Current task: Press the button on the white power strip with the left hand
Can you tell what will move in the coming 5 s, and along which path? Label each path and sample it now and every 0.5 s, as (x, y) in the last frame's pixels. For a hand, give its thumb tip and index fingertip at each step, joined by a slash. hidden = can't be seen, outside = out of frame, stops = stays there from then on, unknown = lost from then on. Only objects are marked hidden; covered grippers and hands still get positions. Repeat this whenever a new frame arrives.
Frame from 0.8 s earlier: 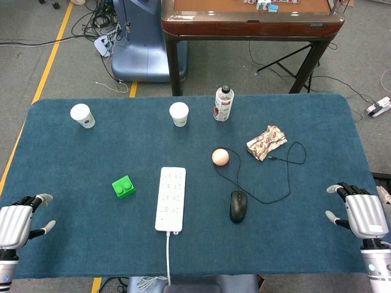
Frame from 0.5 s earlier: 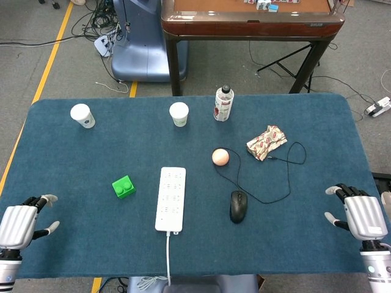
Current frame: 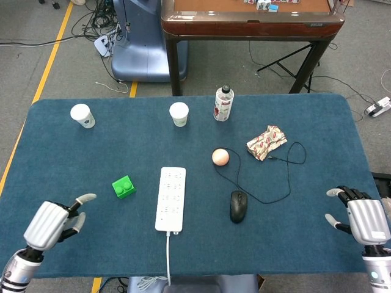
left hand: (83, 214)/(95, 196) (133, 222)/(153, 205) (142, 224)/(160, 211) (148, 226)/(165, 216) (150, 227)/(165, 218) (152, 228)/(167, 219) (153, 228)/(168, 219) (154, 229)/(169, 220) (148, 227)/(164, 216) (127, 216)/(142, 200) (92, 205)/(103, 186)
right hand: (326, 215)/(327, 193) (336, 215)/(340, 192) (342, 216)/(347, 193) (346, 216)/(352, 193) (344, 216)/(349, 193) (346, 215)/(351, 193) (347, 215)/(353, 192) (348, 215)/(353, 192) (346, 215)/(352, 192) (342, 215)/(346, 192) (336, 214)/(340, 191)

